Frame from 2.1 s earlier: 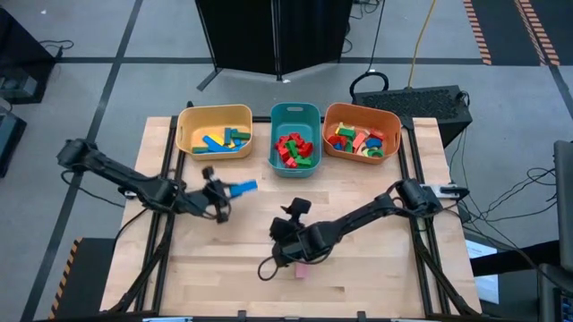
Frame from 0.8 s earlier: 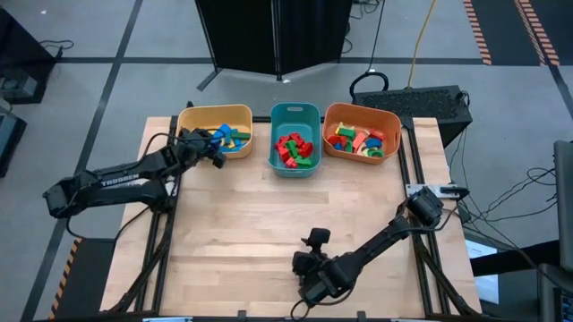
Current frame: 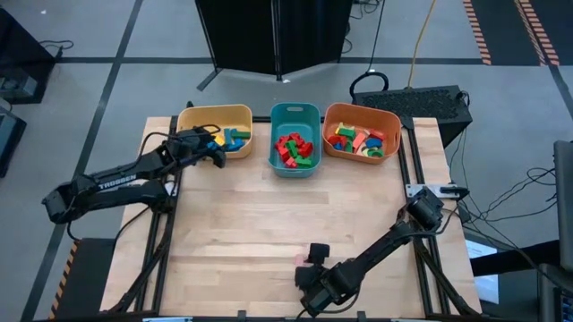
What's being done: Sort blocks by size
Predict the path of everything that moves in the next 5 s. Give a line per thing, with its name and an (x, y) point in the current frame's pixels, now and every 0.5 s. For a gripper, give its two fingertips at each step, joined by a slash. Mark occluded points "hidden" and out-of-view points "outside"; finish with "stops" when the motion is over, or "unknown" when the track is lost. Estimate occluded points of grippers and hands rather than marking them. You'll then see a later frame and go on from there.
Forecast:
long pink block: (301, 267) (287, 264) (278, 258) (278, 258) (276, 247) (274, 236) (267, 219) (260, 210) (257, 207) (255, 205) (254, 203)
robot's left gripper: (216, 137)/(228, 145) (220, 139)/(231, 149) (227, 149)/(235, 162) (233, 163)/(238, 179) (235, 178)/(236, 195) (234, 187)/(233, 205) (240, 189)/(243, 205) (244, 197)/(248, 207) (248, 202)/(253, 211) (252, 206)/(253, 209) (252, 204)/(253, 205)
robot's right gripper: (303, 278)/(305, 262) (286, 264)/(288, 249) (284, 263)/(284, 247) (283, 259)/(283, 248) (283, 254)/(282, 249) (280, 237)/(280, 233) (277, 217)/(278, 213) (266, 211)/(267, 206) (263, 206)/(264, 202) stops

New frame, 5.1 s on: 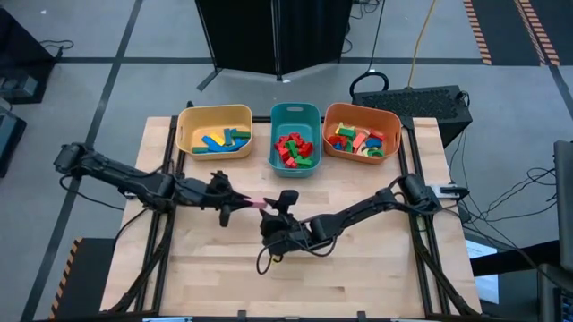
long pink block: (254, 202) (232, 163) (220, 140) hidden (222, 139) stops
robot's left gripper: (252, 200)/(252, 201) (231, 160)/(232, 161) (213, 133)/(214, 133) (216, 132)/(219, 133) (223, 129)/(227, 133) (204, 148)/(205, 153) (214, 161)/(214, 163) (230, 175)/(230, 178) (225, 179)/(225, 182) (224, 182)/(224, 184) (223, 188)/(223, 188)
robot's right gripper: (261, 208)/(265, 200) (271, 215)/(280, 200) (282, 230)/(290, 214) (290, 230)/(299, 215) (313, 209)/(325, 195) (342, 188)/(342, 187) (367, 174)/(367, 174) (354, 189)/(354, 189) (349, 185)/(349, 185) (355, 178)/(355, 178) (353, 181)/(353, 181)

